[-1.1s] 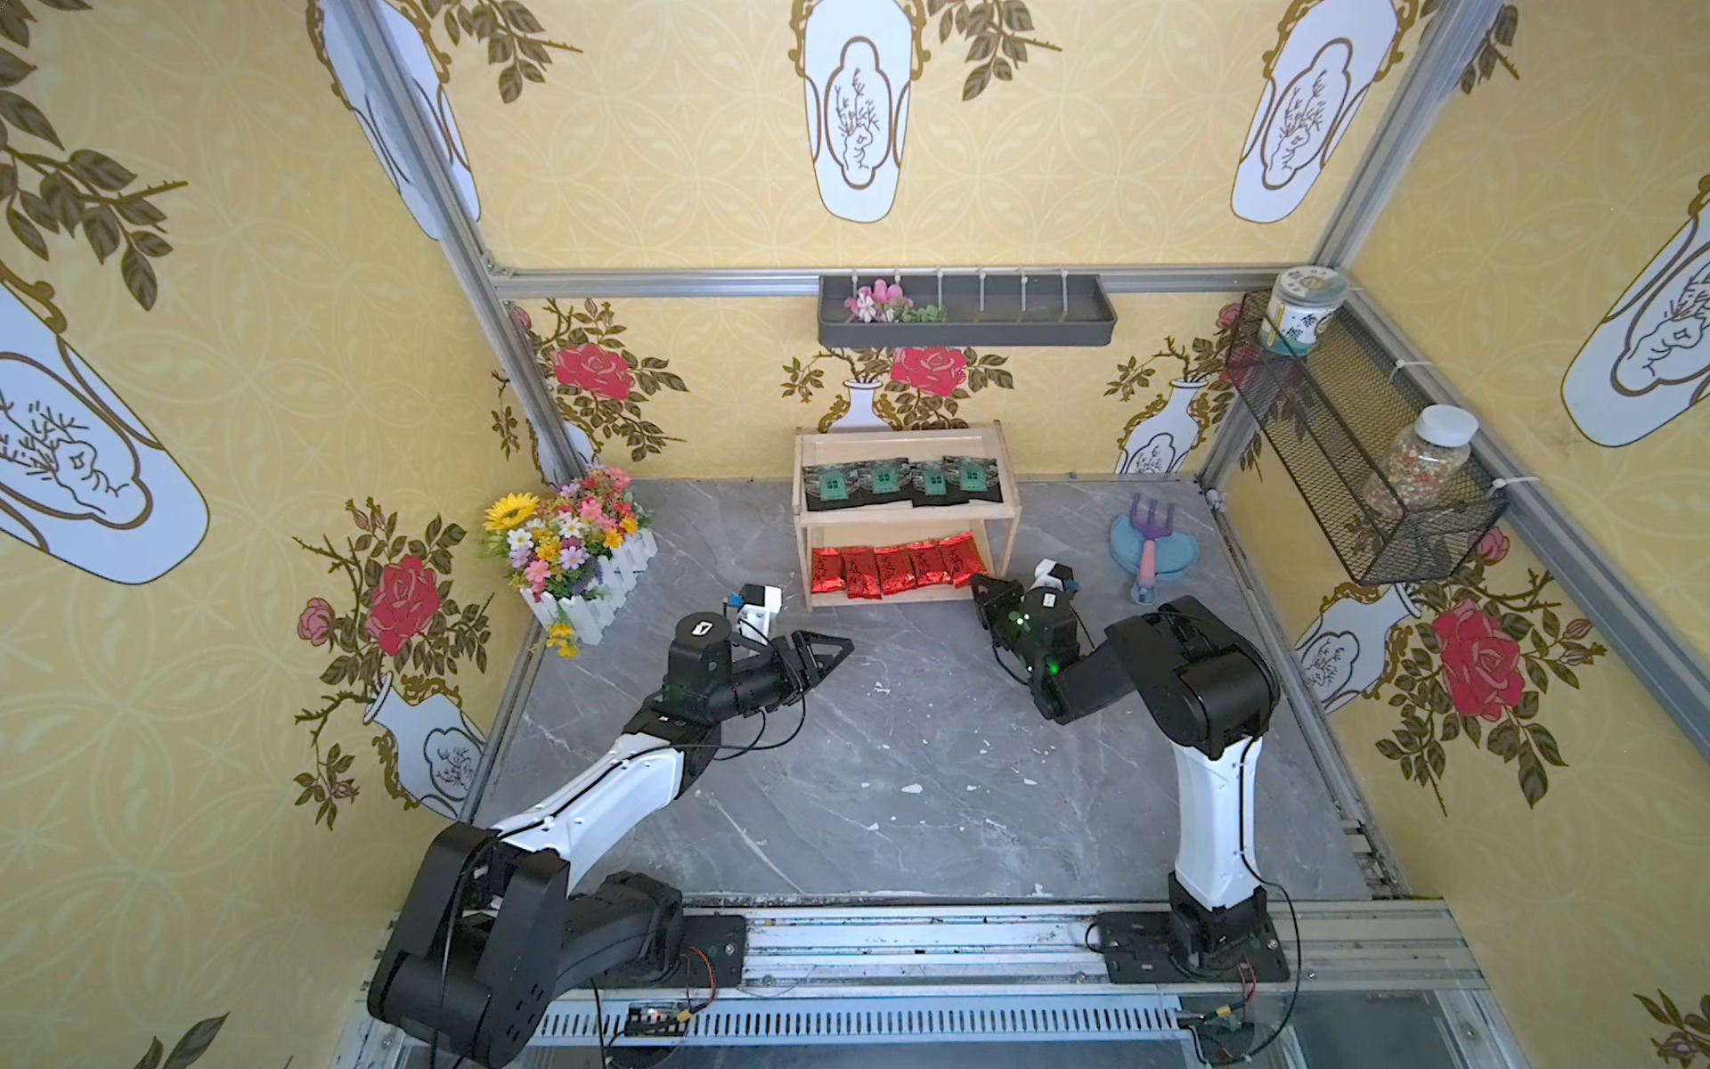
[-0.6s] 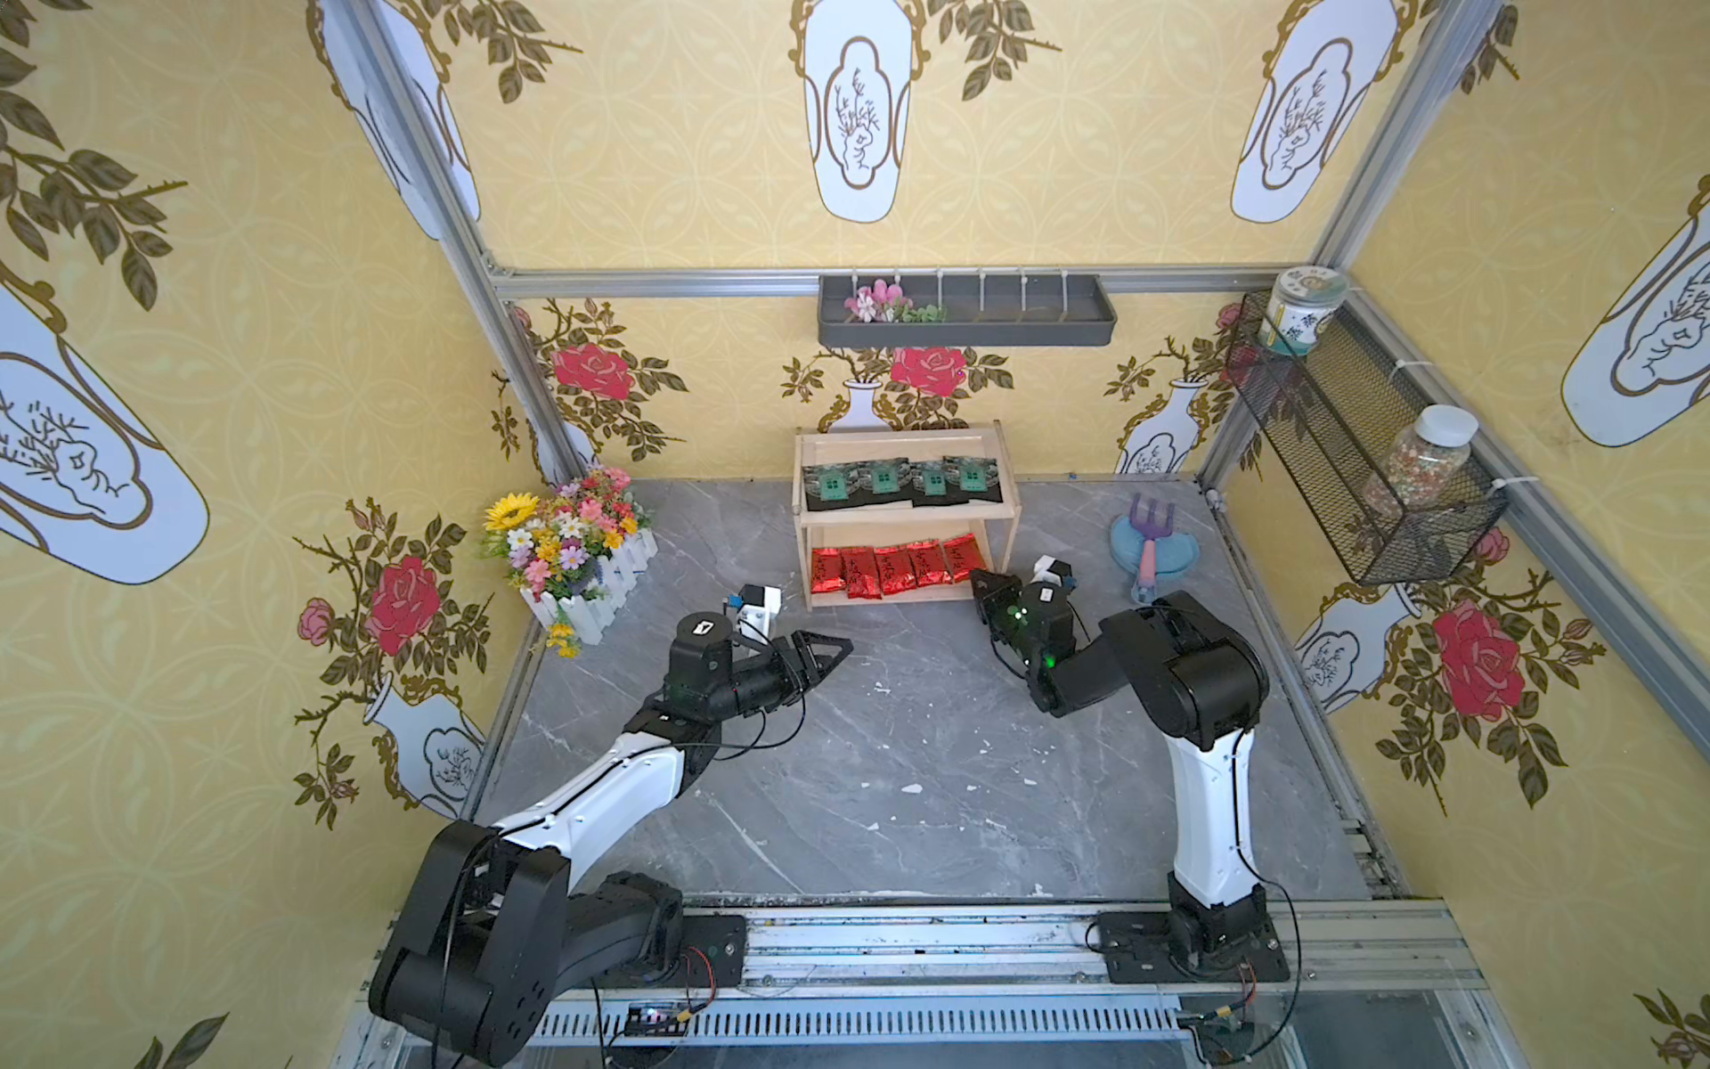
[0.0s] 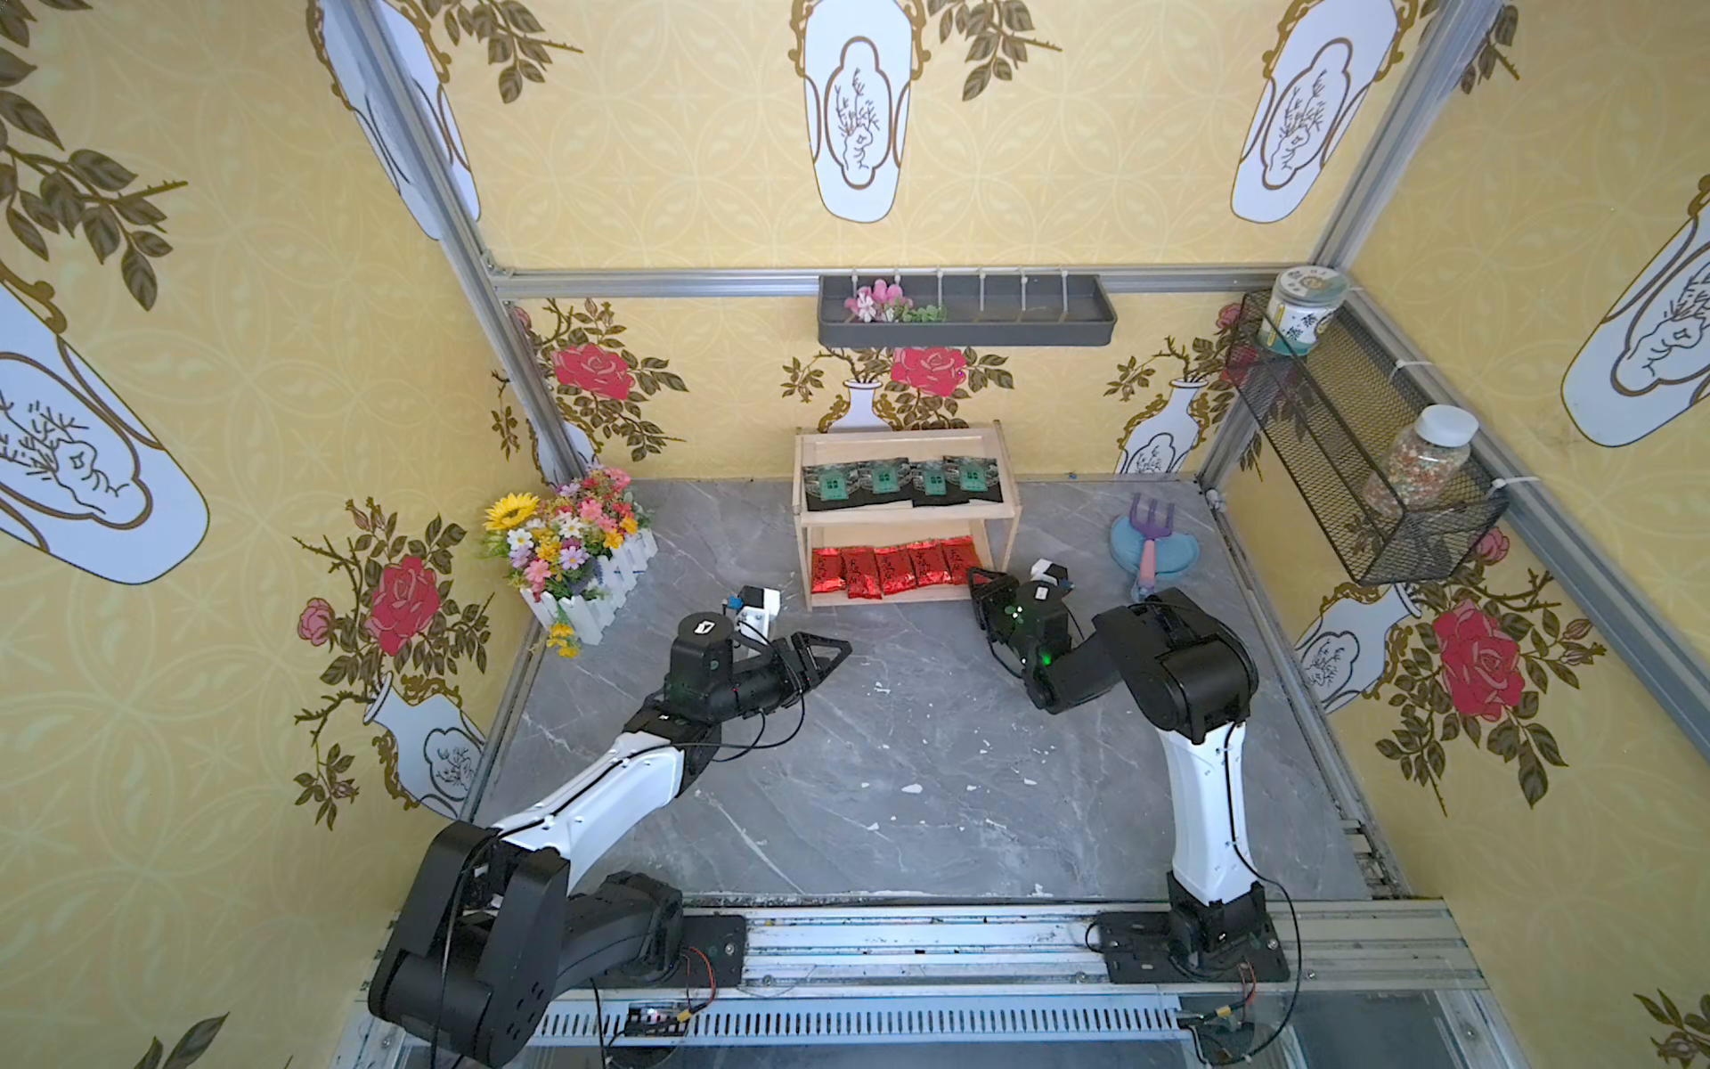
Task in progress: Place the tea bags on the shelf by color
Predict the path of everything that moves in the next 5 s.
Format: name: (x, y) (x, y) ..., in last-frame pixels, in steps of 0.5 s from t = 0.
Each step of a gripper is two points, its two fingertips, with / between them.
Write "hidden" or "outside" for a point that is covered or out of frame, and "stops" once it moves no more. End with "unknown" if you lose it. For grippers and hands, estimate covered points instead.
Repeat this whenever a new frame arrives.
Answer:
robot's left gripper: (827, 658)/(847, 647) (825, 653)/(845, 642) (810, 609)/(836, 597) (715, 585)/(768, 576) (636, 663)/(684, 646) (642, 641)/(696, 632) (630, 654)/(696, 643) stops
robot's right gripper: (972, 569)/(975, 580) (967, 563)/(975, 589) (944, 609)/(962, 637) (1028, 588)/(1083, 603) (1084, 625)/(1151, 621) (1101, 632)/(1171, 632) (1127, 617)/(1199, 624) (1127, 643)/(1196, 652) (1111, 656)/(1176, 663) (1108, 648)/(1172, 655) (1092, 645)/(1152, 644)

